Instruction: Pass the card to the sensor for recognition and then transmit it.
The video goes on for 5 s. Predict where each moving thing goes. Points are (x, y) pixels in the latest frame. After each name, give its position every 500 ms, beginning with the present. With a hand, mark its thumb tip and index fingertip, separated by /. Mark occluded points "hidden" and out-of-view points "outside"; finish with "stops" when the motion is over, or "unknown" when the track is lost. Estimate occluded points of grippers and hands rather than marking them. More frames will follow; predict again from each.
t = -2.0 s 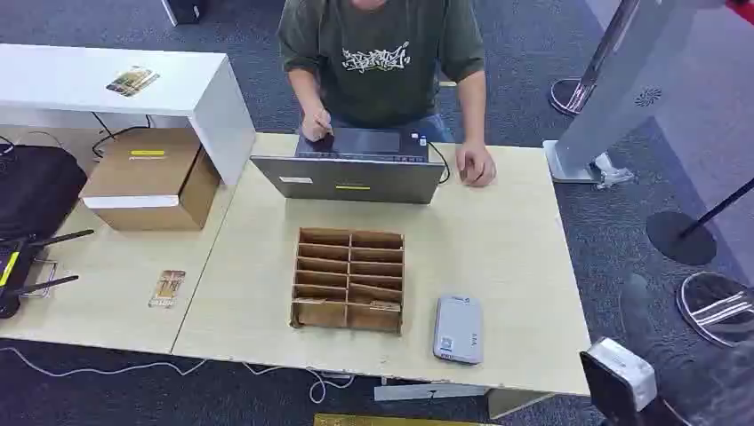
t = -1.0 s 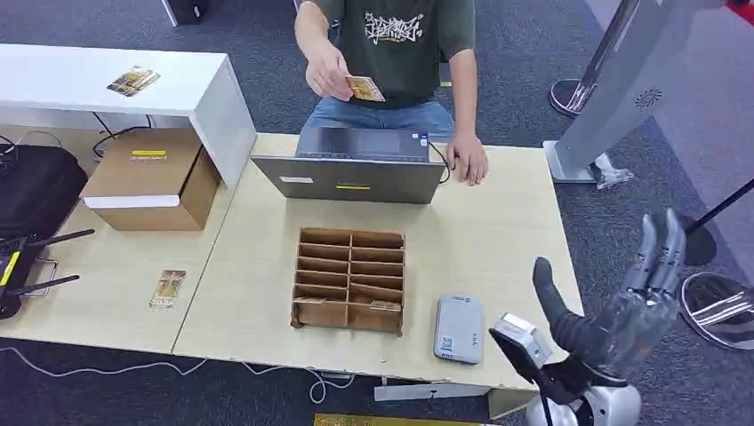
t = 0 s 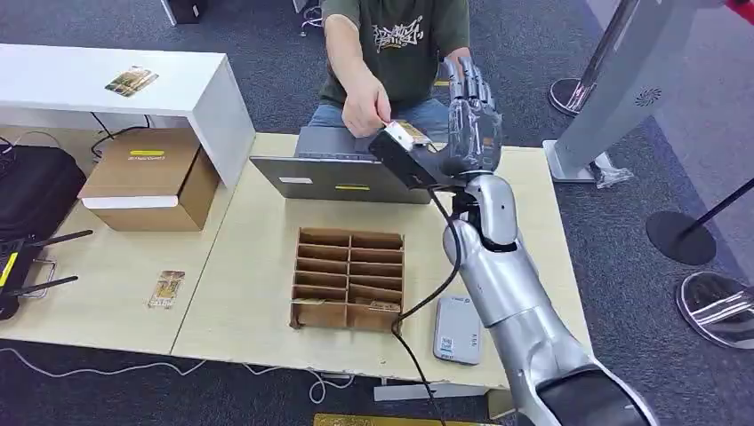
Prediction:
gold printed card: (410, 135) (403, 135) (406, 127) (411, 120) (413, 119) (412, 119) (399, 128) (458, 133) (522, 172) (533, 216) (524, 252)
robot hand: (422, 144)/(448, 60) (412, 144)/(435, 62) (412, 139)/(424, 74) (415, 133)/(423, 87) (415, 126)/(426, 95) (414, 123)/(428, 103) (408, 132)/(422, 113) (468, 139)/(480, 119) (536, 178)/(549, 160) (547, 224)/(562, 205) (537, 259)/(552, 241)
human hand on the left: (388, 118)/(379, 128) (385, 120)/(377, 131) (390, 114)/(381, 124) (387, 110)/(378, 119) (374, 111)/(366, 120) (347, 122)/(340, 129) (306, 133)/(300, 141) stops

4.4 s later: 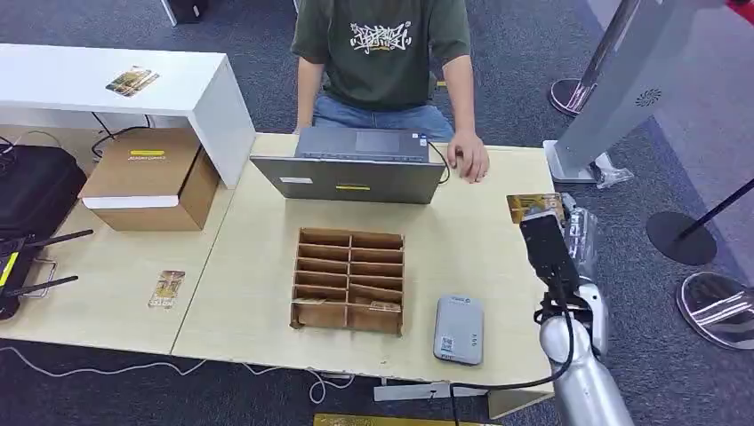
gold printed card: (535, 208) (526, 245) (517, 282) (501, 310) (477, 313) (470, 312) (500, 312) (506, 313) (520, 299) (508, 295) (479, 312)
robot hand: (549, 217)/(564, 198) (539, 252)/(554, 234) (529, 288)/(543, 270) (513, 316)/(527, 298) (489, 319)/(502, 301) (482, 318)/(494, 299) (510, 317)/(523, 299) (515, 318)/(528, 300) (525, 304)/(544, 288) (509, 299)/(531, 284) (478, 315)/(497, 300)

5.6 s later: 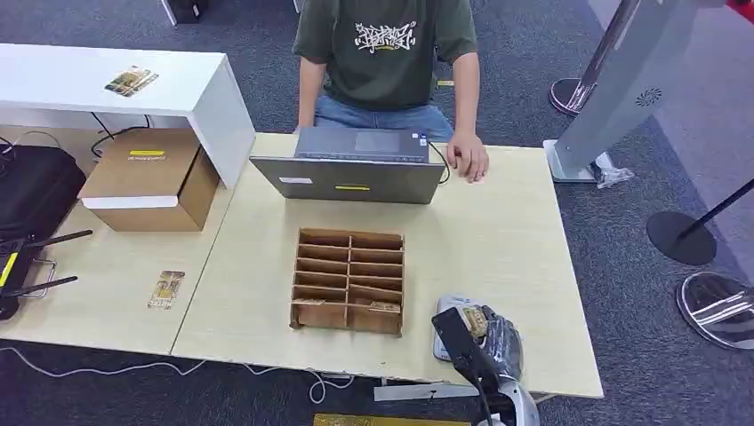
gold printed card: (468, 321) (467, 316) (468, 318) (470, 324) (479, 313) (491, 276) (465, 215) (454, 163) (443, 111) (431, 89) (422, 89)
robot hand: (467, 324)/(485, 308) (465, 319)/(482, 304) (466, 320)/(483, 306) (468, 325)/(485, 311) (477, 314)/(496, 300) (489, 278)/(512, 266) (462, 218)/(481, 205) (450, 168)/(464, 152) (438, 118)/(448, 100) (427, 96)/(435, 76) (420, 96)/(426, 76)
human hand on the left: (306, 133)/(300, 141) (306, 133)/(300, 141) (306, 133)/(300, 141) (306, 133)/(300, 141) (313, 130)/(307, 138) (333, 116)/(328, 125) (360, 75)/(363, 86) (388, 81)/(388, 93) (415, 86)/(414, 101) (421, 87)/(418, 101) (414, 86)/(410, 100)

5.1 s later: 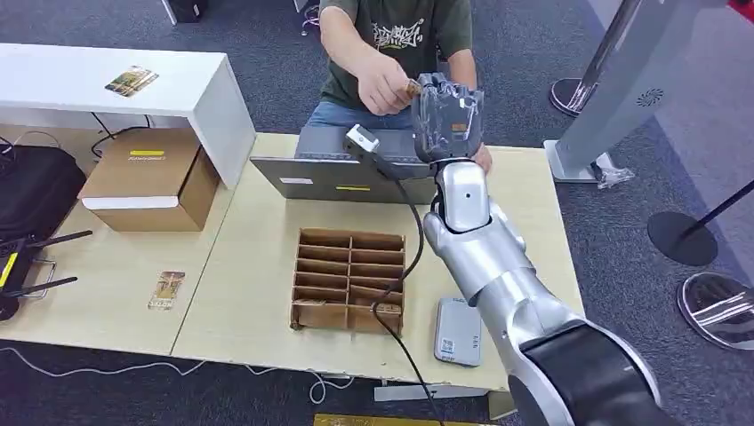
gold printed card: (421, 89) (422, 89) (422, 89) (398, 72) (270, 47) (192, 68) stops
robot hand: (418, 96)/(424, 77) (419, 96)/(425, 77) (419, 96)/(425, 78) (421, 112)/(436, 49) (431, 135)/(457, 59) (460, 181)/(500, 114) (482, 233)/(528, 174) (484, 269)/(530, 211) (486, 306)/(532, 247) (474, 332)/(513, 272) (440, 342)/(464, 281)
human hand on the left: (412, 86)/(409, 100) (413, 87)/(410, 100) (413, 87)/(410, 100) (388, 64)/(384, 78) (264, 35)/(257, 44) (235, 81)/(225, 85) (296, 129)/(285, 135) (294, 129)/(282, 135) stops

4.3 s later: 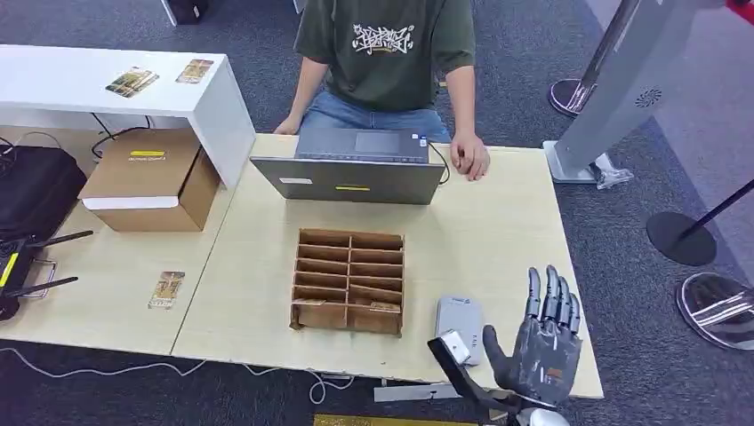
robot hand: (488, 327)/(533, 268) (454, 338)/(484, 277) (420, 349)/(435, 286) (391, 352)/(393, 289) (377, 344)/(373, 282) (376, 339)/(372, 276) (376, 333)/(373, 267) (379, 333)/(377, 265) (385, 335)/(385, 271) stops

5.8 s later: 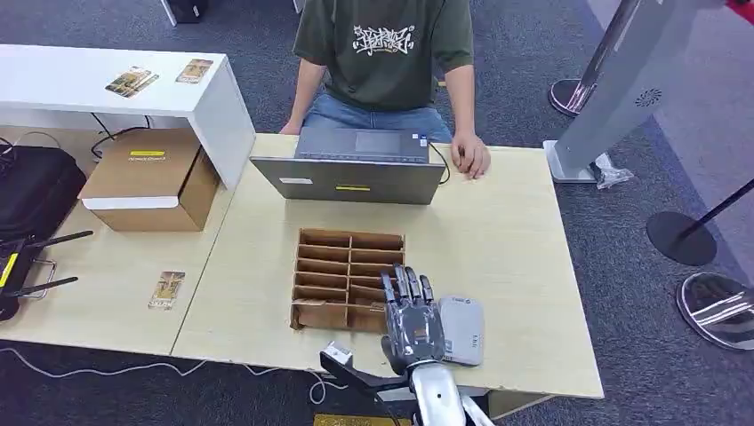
gold printed card: (384, 309) (384, 309) (382, 309) (375, 310) (373, 310) (407, 287) (460, 269) (516, 254) (556, 229) (533, 166) (450, 92)
robot hand: (385, 339)/(384, 274) (387, 330)/(385, 280) (389, 322)/(387, 286) (389, 316)/(387, 293) (388, 315)/(385, 295) (417, 289)/(417, 268) (468, 276)/(472, 254) (524, 268)/(533, 245) (563, 249)/(576, 225) (541, 185)/(550, 161) (464, 105)/(467, 81)
human hand on the left: (295, 129)/(282, 135) (295, 129)/(282, 135) (295, 129)/(282, 135) (295, 129)/(282, 135) (295, 129)/(282, 135) (295, 129)/(282, 135) (324, 114)/(315, 122) (361, 94)/(356, 105) (395, 84)/(393, 98) (418, 114)/(417, 132) (421, 68)/(435, 111)

